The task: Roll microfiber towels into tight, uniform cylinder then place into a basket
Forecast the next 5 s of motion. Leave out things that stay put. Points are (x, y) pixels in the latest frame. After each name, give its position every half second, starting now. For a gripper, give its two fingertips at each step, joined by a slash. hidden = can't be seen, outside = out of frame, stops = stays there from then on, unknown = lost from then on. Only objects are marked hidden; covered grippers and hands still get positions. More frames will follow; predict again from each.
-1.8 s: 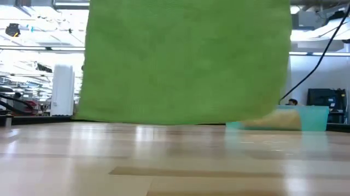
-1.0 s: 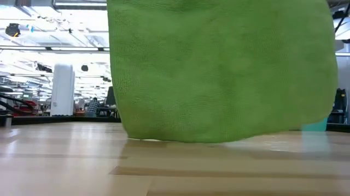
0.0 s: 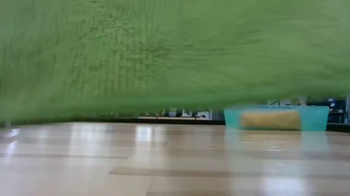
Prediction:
green microfiber towel: (183, 41) (203, 91) (203, 100) (203, 108) (203, 117) (204, 117) (205, 118) (206, 120) (207, 116) (206, 119) (207, 125)
robot's left gripper: outside (115, 4)/(115, 4) (120, 52)/(119, 52) (134, 57)/(134, 58) (138, 64)/(138, 64) (143, 60)/(143, 60) (146, 59)/(146, 59) (147, 67)/(147, 67) (142, 61)/(142, 61) (141, 68)/(141, 68) (140, 70)/(140, 70)
robot's right gripper: outside (238, 2)/(238, 2) (238, 47)/(238, 47) (239, 59)/(240, 59) (245, 70)/(246, 70) (241, 71)/(241, 71) (242, 70)/(242, 70) (241, 71)/(241, 71) (239, 68)/(239, 68) (240, 67)/(240, 67) (256, 98)/(256, 98)

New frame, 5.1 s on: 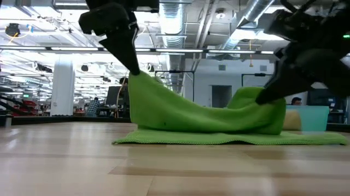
green microfiber towel: (208, 127) (207, 128) (207, 128) (207, 129) (207, 130) (206, 130) (205, 130) (205, 130) (201, 129) (194, 106) (188, 83)
robot's left gripper: (138, 73)/(138, 73) (128, 83)/(128, 83) (125, 78)/(125, 78) (123, 92)/(123, 92) (113, 96)/(113, 97) (103, 100)/(103, 100) (104, 99)/(104, 99) (104, 99)/(104, 99) (99, 98)/(98, 98) (47, 63)/(46, 63) outside
robot's right gripper: (257, 102)/(257, 102) (257, 108)/(257, 108) (259, 112)/(259, 112) (263, 116)/(263, 116) (266, 119)/(265, 117) (278, 88)/(270, 90) (261, 71)/(253, 77) (268, 102)/(260, 105) (268, 99)/(267, 99) outside outside

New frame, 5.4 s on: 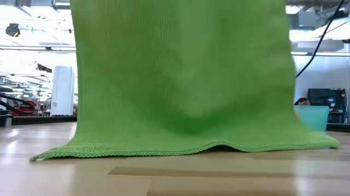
green microfiber towel: (185, 71) (209, 61) (179, 89) (169, 126) (158, 133) (160, 136) (158, 134) (158, 137) (159, 136) (161, 136) (162, 137)
robot's left gripper: outside outside outside (91, 27)/(91, 28) (105, 59)/(105, 59) (98, 69)/(98, 69) (58, 69)/(58, 69) (19, 76)/(19, 76) outside outside outside
robot's right gripper: outside outside outside (246, 23)/(246, 23) (233, 68)/(233, 68) (229, 64)/(229, 64) (258, 65)/(257, 65) (286, 98)/(285, 98) (320, 85)/(319, 85) outside outside

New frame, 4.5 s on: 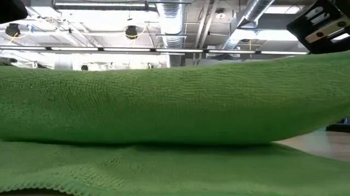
green microfiber towel: (161, 136) (161, 136) (170, 151) (170, 151) (170, 151) (172, 147) (173, 137) (170, 134) (162, 134) (143, 133) (125, 133)
robot's left gripper: outside outside outside (9, 68)/outside (92, 104)/(84, 104) (100, 142)/(97, 144) (143, 126)/(143, 129) (177, 92)/(178, 93) (170, 112)/(171, 112) (135, 147)/(130, 150) (87, 94)/(79, 96)
robot's right gripper: outside outside outside outside outside/(291, 10) (259, 41)/(251, 45) (254, 55)/(248, 57) (253, 54)/(247, 56) (254, 50)/(249, 54) (257, 48)/(251, 52) (253, 46)/(248, 51)

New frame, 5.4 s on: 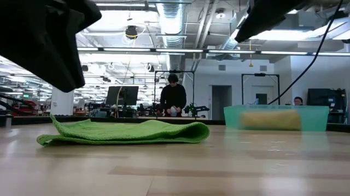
green microfiber towel: (125, 133) (125, 133) (126, 133) (127, 133) (128, 133) (130, 133) (137, 122) (141, 101) (138, 107) (142, 119) (144, 122)
robot's left gripper: (84, 86)/(76, 89) (77, 117)/(58, 127) (79, 142)/(66, 153) (80, 144)/(79, 144) (82, 142)/(82, 143) (82, 142)/(82, 142) (78, 121)/(77, 121) (34, 20)/(34, 20) (89, 51)/(89, 51) (111, 79)/(111, 79) (116, 84)/(116, 84)
robot's right gripper: (243, 32)/(238, 39) (219, 49)/(213, 51) (207, 84)/(200, 83) (187, 120)/(182, 113) (195, 145)/(189, 133) (200, 146)/(198, 141) (218, 139)/(218, 139) outside/(279, 1) (214, 76)/(214, 76) (212, 108)/(212, 108) (208, 113)/(208, 113)

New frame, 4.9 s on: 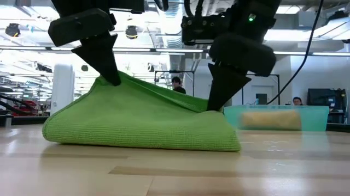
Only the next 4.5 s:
green microfiber towel: (143, 121) (146, 127) (149, 130) (150, 131) (151, 131) (153, 133) (158, 136) (157, 137) (149, 136) (139, 137)
robot's left gripper: (116, 83)/(116, 84) (110, 86)/(109, 88) (96, 89)/(93, 93) (104, 84)/(100, 88) (117, 113)/(114, 119) (115, 141)/(116, 144) (105, 129)/(105, 130) (143, 116)/(141, 119) (129, 134)/(128, 138) (123, 136)/(122, 138)
robot's right gripper: (209, 113)/(209, 113) (205, 113)/(205, 112) (204, 114)/(204, 113) (209, 114)/(211, 111) (228, 72)/(226, 72) (203, 76)/(204, 82) (214, 133)/(214, 133) (204, 134)/(204, 134) (209, 106)/(210, 107) (213, 137)/(213, 137)

